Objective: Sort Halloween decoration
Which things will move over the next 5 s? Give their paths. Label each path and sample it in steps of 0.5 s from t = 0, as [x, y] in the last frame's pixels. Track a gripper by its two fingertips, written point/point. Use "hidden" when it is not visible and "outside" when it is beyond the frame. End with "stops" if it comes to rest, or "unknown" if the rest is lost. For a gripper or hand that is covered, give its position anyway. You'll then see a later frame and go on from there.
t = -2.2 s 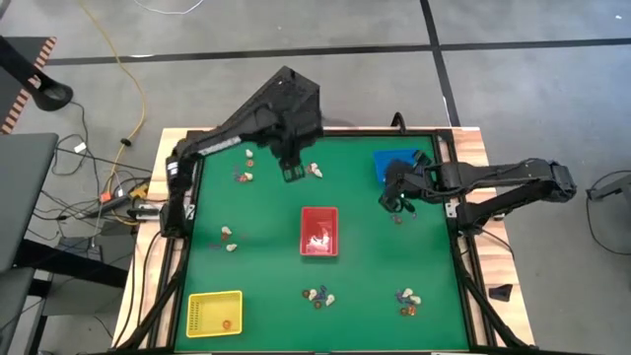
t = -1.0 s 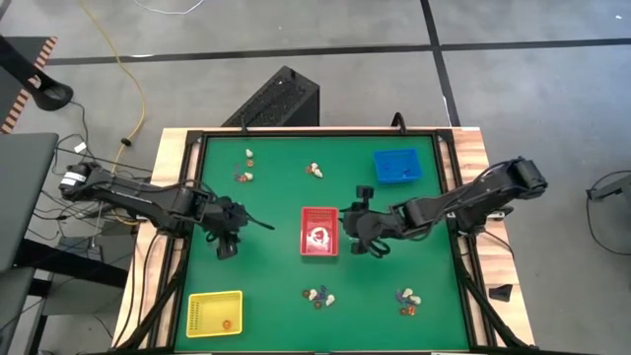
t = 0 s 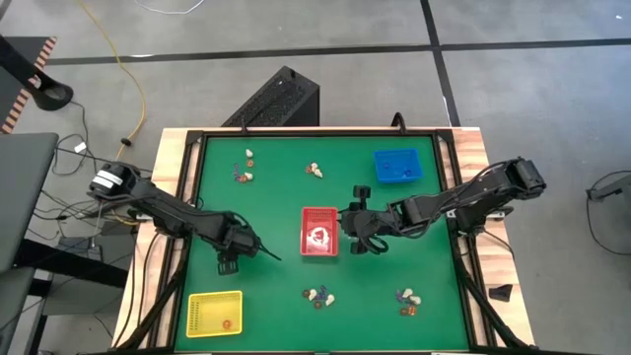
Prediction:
robot's left gripper: [229, 244]/[230, 254] [232, 244]/[233, 248] [262, 247]/[262, 251] [307, 229]/[307, 233] [317, 226]/[315, 234] [302, 213]/[300, 224] [284, 184]/[284, 196] [276, 188]/[276, 199] stops
robot's right gripper: [338, 219]/[338, 212] [338, 218]/[338, 211] [339, 218]/[340, 211] [342, 218]/[342, 211] [345, 218]/[345, 211] [365, 216]/[367, 209] [384, 220]/[387, 214] [385, 206]/[390, 202] [389, 207]/[394, 202] [388, 207]/[395, 200] [389, 210]/[394, 206]

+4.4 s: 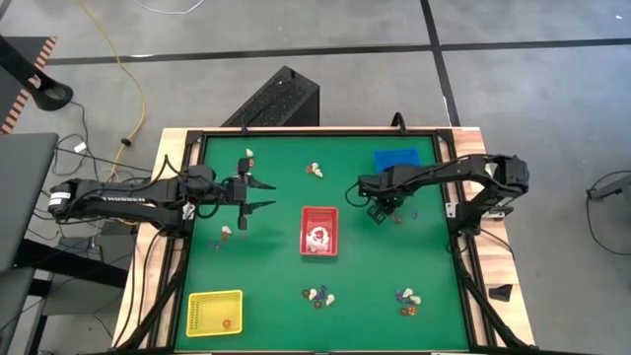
orange pumpkin figure: hidden hidden hidden hidden [251, 285] [233, 291] [226, 291] [224, 294] [221, 297] [221, 299] [228, 303]
robot's left gripper: [276, 189]/[276, 201] [276, 189]/[275, 201] [264, 190]/[264, 202] [262, 197]/[261, 209] [262, 185]/[262, 196] [256, 180]/[257, 192] [254, 173]/[257, 184] [256, 182]/[257, 194] [257, 191]/[256, 203] stops
robot's right gripper: [388, 206]/[395, 200] [389, 210]/[395, 205] [382, 212]/[385, 208] [323, 240]/[323, 236] [249, 286]/[247, 282] [232, 291]/[230, 288] [230, 291]/[228, 288] [221, 294]/[220, 290] [221, 299]/[221, 295] stops

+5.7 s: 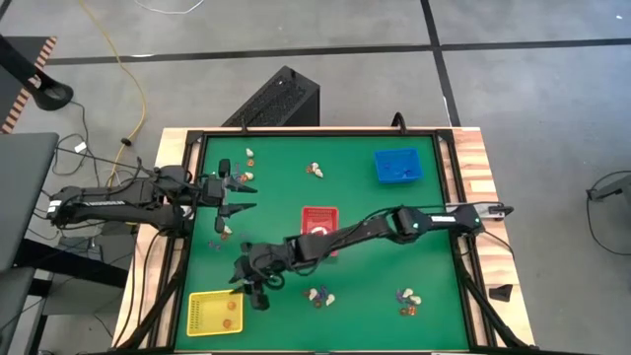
robot's right gripper: [234, 294]/[233, 283] [316, 254]/[315, 244] [373, 193]/[378, 183] [410, 179]/[418, 176] [407, 202]/[415, 200] [399, 220]/[407, 216] [413, 213]/[421, 209] [414, 215]/[420, 213] [417, 214]/[419, 213] [405, 185]/[406, 185] [396, 165]/[401, 163]

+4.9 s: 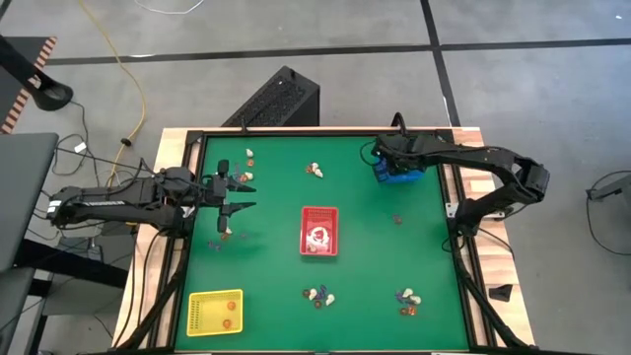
robot's left gripper: [256, 191]/[256, 202] [256, 192]/[256, 203] [256, 204]/[256, 213] [248, 225]/[251, 233] [244, 229]/[247, 237] [240, 230]/[243, 238] [240, 231]/[242, 240] [242, 236]/[242, 237] [257, 240]/[257, 240] [325, 210]/[325, 210] [384, 172]/[384, 172]
robot's right gripper: [396, 166]/[399, 165] [393, 166]/[403, 162] [358, 188]/[367, 180] [352, 199]/[358, 189] [351, 200]/[358, 190] [351, 200]/[358, 190] [351, 202]/[358, 192] [357, 212]/[363, 200] [365, 226]/[369, 213] [368, 218]/[373, 205] [373, 212]/[379, 199]

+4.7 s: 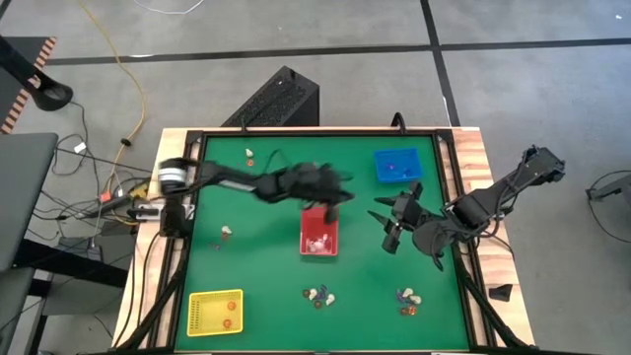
robot's left gripper: [355, 196]/[355, 196] [391, 166]/[391, 166] [390, 164]/[391, 170] [327, 166]/[328, 175] [299, 244]/[296, 254] [313, 292]/[308, 300] [310, 291]/[305, 299] [309, 294]/[305, 302] [306, 290]/[302, 298] [303, 292]/[301, 295] [287, 282]/[285, 286]
robot's right gripper: [369, 211]/[375, 199] [376, 214]/[381, 201] [375, 214]/[381, 201] [377, 223]/[382, 210] [374, 241]/[378, 228] [371, 240]/[374, 227] [367, 231]/[371, 218] stops

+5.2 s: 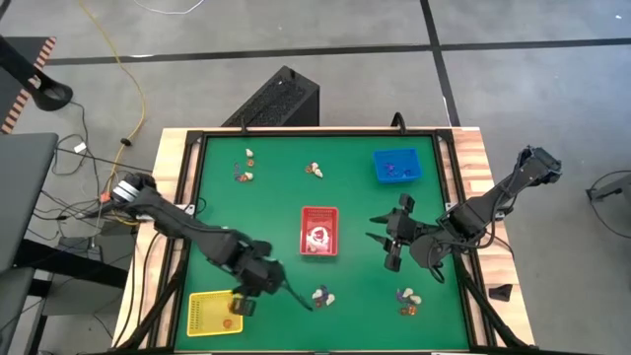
robot's left gripper: [259, 289]/[258, 293] [237, 301]/[237, 305] [268, 292]/[267, 300] [271, 294]/[267, 306] [273, 298]/[268, 310] [271, 298]/[268, 306] [265, 297]/[262, 303] [234, 307]/[232, 314] [219, 303]/[218, 312] [229, 296]/[227, 310] [222, 230]/[225, 241]
robot's right gripper: [367, 234]/[370, 220] [366, 234]/[370, 221] [365, 228]/[369, 215] [365, 230]/[369, 217] [365, 230]/[369, 217] [365, 230]/[369, 217] [365, 230]/[369, 217] [365, 232]/[369, 219] [364, 230]/[368, 217] [362, 219]/[366, 206] [361, 219]/[365, 207]

